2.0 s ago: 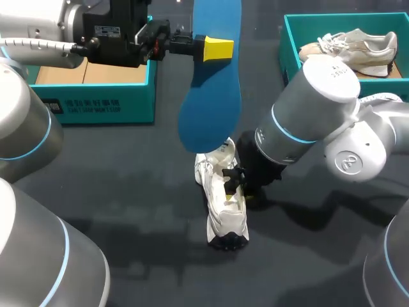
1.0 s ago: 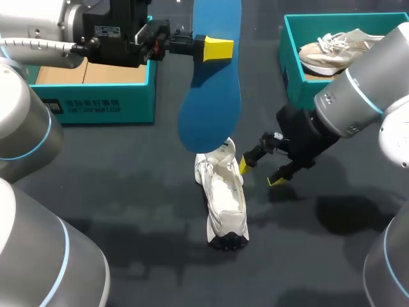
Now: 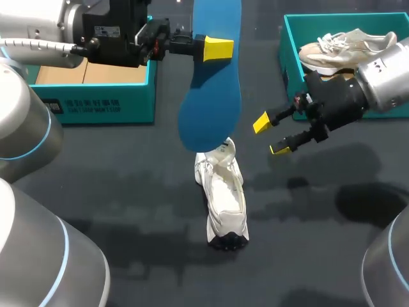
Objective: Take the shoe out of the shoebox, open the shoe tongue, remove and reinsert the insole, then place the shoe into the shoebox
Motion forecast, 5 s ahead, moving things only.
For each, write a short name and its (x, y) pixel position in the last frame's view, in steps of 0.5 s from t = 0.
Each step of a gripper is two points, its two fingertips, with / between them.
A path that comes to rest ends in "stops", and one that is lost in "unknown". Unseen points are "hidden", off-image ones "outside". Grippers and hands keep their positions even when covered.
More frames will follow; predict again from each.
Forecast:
black and blue insole: (213, 68) (211, 57) (208, 59) (206, 61) (204, 70) (200, 83) (188, 91) (196, 100) (204, 110) (211, 111) (219, 109)
robot's left gripper: (233, 47)/(233, 48) (230, 43)/(229, 46) (226, 31)/(225, 34) (223, 58)/(223, 61) (220, 68)/(220, 72) (219, 93)/(219, 96) (208, 106)/(208, 108) (215, 124)/(215, 126) (222, 129)/(222, 131) (232, 125)/(231, 126) (237, 125)/(236, 126)
robot's right gripper: (254, 133)/(270, 152) (257, 115)/(265, 137) (257, 115)/(265, 137) (258, 93)/(260, 119) (254, 94)/(256, 120) (254, 85)/(255, 112) (251, 80)/(251, 109) (245, 82)/(246, 108) (232, 84)/(234, 108) (223, 95)/(224, 114) (220, 102)/(220, 113)

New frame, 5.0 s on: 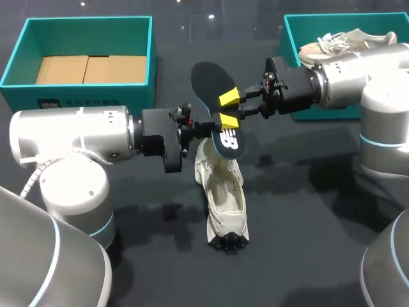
black and blue insole: (219, 109) (221, 110) (222, 109) (223, 112) (225, 118) (226, 122) stops
robot's left gripper: (237, 125)/(236, 126) (240, 127)/(240, 128) (241, 128)/(241, 130) (242, 126)/(240, 133) (210, 102)/(200, 128) (184, 96)/(169, 121) (179, 66)/(156, 89) (188, 49)/(158, 70) (205, 39)/(166, 58) (218, 40)/(173, 50) (231, 36)/(187, 44)
robot's right gripper: (220, 102)/(220, 113) (219, 104)/(219, 112) (218, 107)/(218, 109) (217, 109)/(217, 110) (220, 116)/(220, 117) (222, 120)/(222, 121) stops

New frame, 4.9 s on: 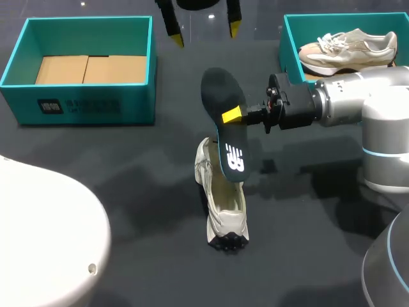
black and blue insole: (227, 122) (227, 122) (227, 122) (227, 122) (227, 122) (227, 122) (227, 122) (227, 121) (225, 123) (220, 128) (215, 132)
robot's left gripper: (228, 35)/(184, 45) (229, 40)/(186, 42) (215, 37)/(172, 38) (198, 44)/(155, 51) (191, 47)/(153, 62) (169, 55)/(138, 77) (166, 67)/(144, 92) (162, 76)/(151, 103) (177, 87)/(171, 115) (182, 92)/(177, 120) (198, 96)/(193, 122)
robot's right gripper: (222, 120)/(222, 121) (222, 120)/(222, 121) (222, 120)/(222, 121) (222, 120)/(222, 121) (222, 120)/(222, 121) (222, 120)/(222, 121) (222, 120)/(222, 121) (222, 120)/(222, 121) (217, 121)/(217, 122) (216, 123)/(216, 124) (209, 126)/(209, 128)

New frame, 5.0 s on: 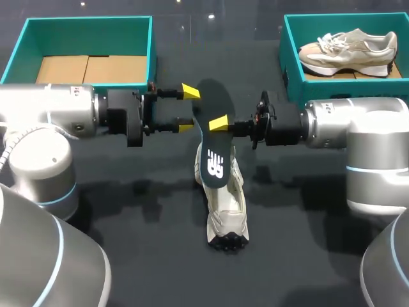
black and blue insole: (215, 132) (210, 132) (207, 133) (205, 135) (203, 136) (192, 139) (190, 145) (182, 138) (180, 145) (184, 156) (203, 172)
robot's left gripper: (198, 96)/(193, 122) (208, 106)/(205, 119) (210, 111)/(209, 119) (212, 114)/(211, 116) (210, 115)/(209, 116) (200, 117)/(199, 119) (200, 125)/(200, 127) (195, 122)/(194, 124) (196, 137)/(195, 139) (200, 140)/(199, 142) (224, 162)/(223, 164)
robot's right gripper: (209, 126)/(209, 128) (205, 126)/(205, 127) (202, 128)/(202, 129) (200, 129)/(200, 131) (202, 127)/(201, 135) (230, 116)/(230, 134) (241, 133)/(244, 140) (253, 142)/(257, 141) (258, 166)/(262, 147) (266, 174)/(266, 150) (297, 191)/(291, 163)

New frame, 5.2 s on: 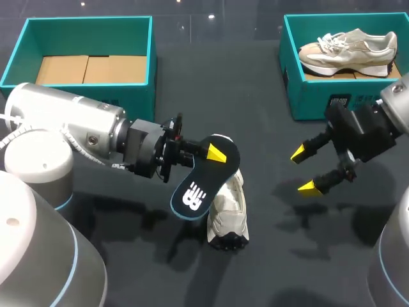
black and blue insole: (208, 177) (206, 187) (205, 190) (204, 194) (203, 203) (203, 206) (210, 203) (217, 198) (224, 196) (228, 197) (227, 194)
robot's left gripper: (225, 162)/(224, 165) (225, 179)/(225, 182) (224, 186)/(224, 189) (220, 191)/(220, 194) (216, 206)/(215, 208) (217, 205)/(217, 207) (226, 199)/(226, 202) (233, 200)/(232, 202) (238, 200)/(238, 203) (241, 200)/(241, 202) (239, 196)/(239, 199)
robot's right gripper: (300, 193)/(294, 164) (287, 209)/(283, 176) (286, 217)/(282, 183) (279, 227)/(276, 193) (270, 231)/(270, 197) (261, 226)/(262, 193) (261, 223)/(259, 190) (257, 218)/(254, 186) stops

